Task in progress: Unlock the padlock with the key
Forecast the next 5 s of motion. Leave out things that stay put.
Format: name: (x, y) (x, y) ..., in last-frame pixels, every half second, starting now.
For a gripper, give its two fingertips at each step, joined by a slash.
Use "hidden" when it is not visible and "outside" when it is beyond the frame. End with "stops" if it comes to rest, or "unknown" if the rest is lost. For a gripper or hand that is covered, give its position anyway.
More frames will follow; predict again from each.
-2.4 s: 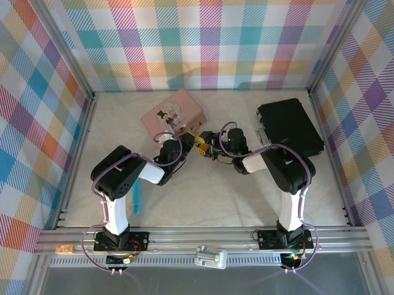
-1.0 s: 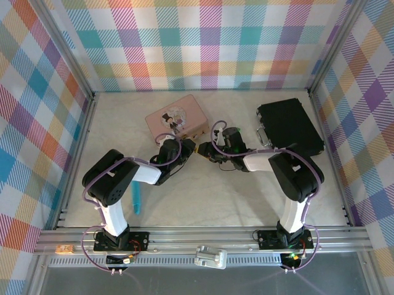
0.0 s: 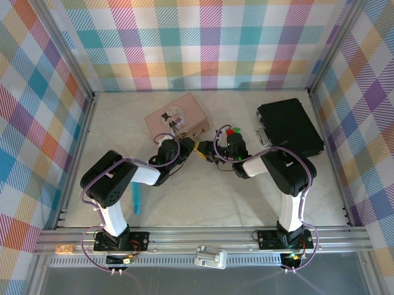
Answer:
pink tin box: (177, 120) (177, 118) (176, 117) (176, 118) (176, 121) (177, 125) stops
brass padlock: (192, 144) (191, 141) (191, 138) (190, 138) (189, 143) (189, 148) (188, 154) (188, 156) hidden hidden (185, 147)
small silver key: hidden hidden hidden (195, 146) (195, 150) (195, 155) (193, 162) (191, 164) hidden hidden hidden
robot's left gripper: (193, 142)/(194, 140) (193, 141)/(194, 140) (192, 140)/(193, 139) (189, 130)/(189, 129) (184, 125)/(184, 124) (193, 142)/(194, 141) (191, 152)/(192, 151) (177, 156)/(186, 148) (162, 153)/(171, 143) (166, 155)/(175, 146) (164, 150)/(172, 141)
robot's right gripper: (194, 148)/(196, 150) (194, 149)/(195, 152) (195, 150)/(195, 150) (192, 138)/(192, 138) (190, 132)/(190, 132) (201, 143)/(201, 149) (214, 141)/(221, 146) (199, 153)/(209, 153) (184, 164)/(194, 159) (188, 162)/(196, 158) (190, 158)/(194, 155)

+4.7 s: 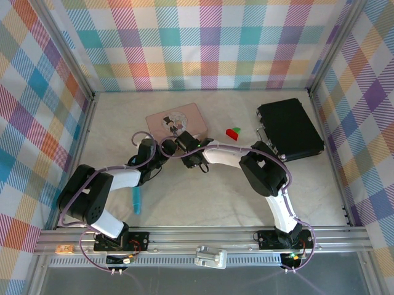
pink tin box: (177, 128) (179, 124) (178, 124) (178, 124) (177, 124) (177, 125) (174, 126) (171, 126) stops
brass padlock: hidden (185, 147) (184, 149) (183, 150) (182, 151) (182, 152) (177, 151) (172, 150) (167, 150) (164, 149) (163, 147)
small silver key: hidden hidden hidden hidden (187, 159) (187, 160) (183, 159) (179, 157) (175, 155) (172, 153) (171, 151)
robot's left gripper: (164, 154)/(173, 144) (164, 147)/(172, 138) (173, 143)/(179, 137) (178, 143)/(181, 141) (182, 146)/(183, 145) (181, 147)/(181, 147) (176, 146)/(176, 146) (170, 146)/(170, 146) (163, 145)/(163, 145) (162, 144)/(162, 143) (156, 144)/(156, 143)
robot's right gripper: (189, 161)/(195, 158) (191, 155)/(194, 153) (188, 154)/(188, 154) (187, 155)/(188, 155) (187, 155)/(187, 155) (187, 154)/(194, 152) (199, 125)/(213, 128) (196, 127)/(207, 132) (194, 128)/(203, 132) (187, 126)/(198, 131) (193, 128)/(202, 133)

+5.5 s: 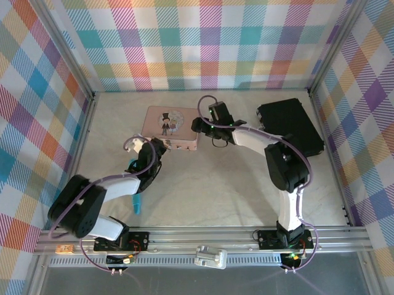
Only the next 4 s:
brass padlock: (162, 146) (186, 160) (209, 172) stops
small silver key: (169, 149) (190, 169) (211, 182) (217, 180) stops
robot's left gripper: (157, 140)/(157, 140) (188, 155)/(188, 155) (211, 167)/(212, 167) (192, 163)/(209, 161) (127, 144)/(148, 136) (100, 162)/(121, 151) (114, 151)/(135, 145) (119, 147)/(140, 143) (119, 146)/(140, 142)
robot's right gripper: (194, 126)/(206, 130) (220, 132)/(240, 133) (240, 140)/(261, 141) (255, 140)/(277, 140) (262, 141)/(283, 142) stops

